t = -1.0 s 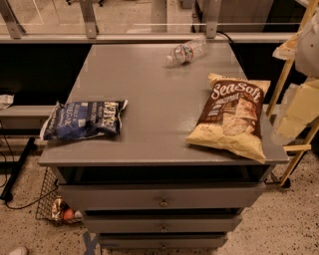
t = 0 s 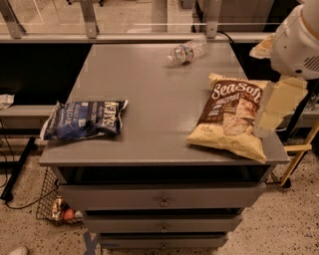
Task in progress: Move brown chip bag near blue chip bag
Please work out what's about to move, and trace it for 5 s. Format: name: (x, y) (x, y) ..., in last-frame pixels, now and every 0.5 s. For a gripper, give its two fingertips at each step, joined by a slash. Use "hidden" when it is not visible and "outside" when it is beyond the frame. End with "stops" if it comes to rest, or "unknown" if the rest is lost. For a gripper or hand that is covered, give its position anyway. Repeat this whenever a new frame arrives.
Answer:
brown chip bag: (232, 117) (232, 117) (232, 117) (232, 117) (232, 116) (232, 114) (233, 109) (226, 100) (208, 97) (177, 91) (147, 86)
robot gripper: (261, 134)/(252, 54) (243, 136)/(230, 65) (228, 143)/(213, 80) (221, 149)/(207, 89) (215, 144)/(206, 100) (211, 134)/(208, 108) (210, 120)/(211, 108) (209, 99)/(210, 91) (193, 92)/(195, 84) (165, 85)/(165, 78) (136, 79)/(136, 72)

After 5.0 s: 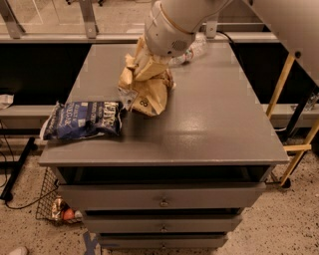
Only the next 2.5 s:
brown chip bag: (147, 86) (138, 89) (130, 93) (132, 100) (134, 107) (135, 107)
robot gripper: (136, 79)/(136, 72) (128, 83)/(127, 76) (120, 88)/(118, 80) (121, 94)/(113, 77) (130, 106)/(105, 62) (138, 113)/(102, 49)

